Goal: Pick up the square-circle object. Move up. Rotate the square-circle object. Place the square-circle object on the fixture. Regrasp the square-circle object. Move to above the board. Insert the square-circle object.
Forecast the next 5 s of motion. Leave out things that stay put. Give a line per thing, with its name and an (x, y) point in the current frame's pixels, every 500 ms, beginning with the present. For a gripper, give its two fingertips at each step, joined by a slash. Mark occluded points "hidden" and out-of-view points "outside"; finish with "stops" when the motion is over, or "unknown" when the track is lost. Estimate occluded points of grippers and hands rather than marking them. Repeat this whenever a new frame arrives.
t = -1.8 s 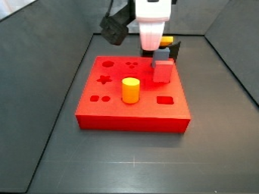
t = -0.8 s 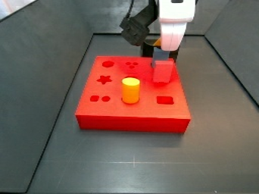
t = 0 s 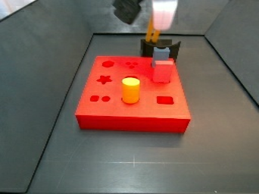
orange two-pronged square-circle peg: (155, 24) (138, 7) (121, 1) (113, 2) (112, 4) (111, 6) (112, 8) (113, 8) (113, 9) (113, 23) (115, 36)
gripper: (159, 25)/(158, 15) (141, 4)/outside outside outside outside outside outside outside outside (120, 7)/(108, 7) (121, 25)/(109, 24)

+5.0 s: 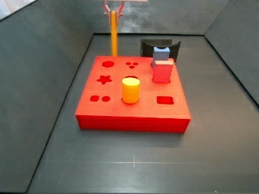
gripper: (121, 25)/(109, 24) (121, 25)/(109, 25) (126, 25)/(104, 25) (128, 8)/(101, 9) (127, 1)/(100, 0) (126, 3)/outside (122, 4)/outside (118, 5)/outside (113, 5)/outside (113, 19)/(114, 10) (114, 28)/(115, 24)

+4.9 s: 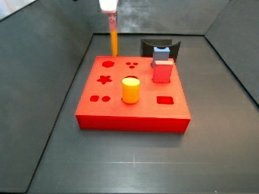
orange two-pronged square-circle peg: (114, 36) (111, 18) (109, 6) hidden hidden hidden hidden (117, 0) (119, 0) (107, 9) (97, 32)
gripper: (114, 30)/(115, 24) (111, 9)/(111, 6) outside outside outside outside outside outside outside outside (105, 16)/(81, 15)

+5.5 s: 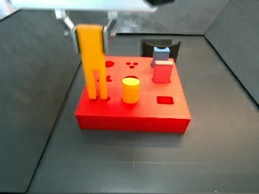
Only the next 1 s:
orange two-pronged square-circle peg: (93, 62) (98, 71) (100, 76)
gripper: (105, 52)/(84, 52) (107, 55)/(86, 55) (112, 75)/(93, 75)

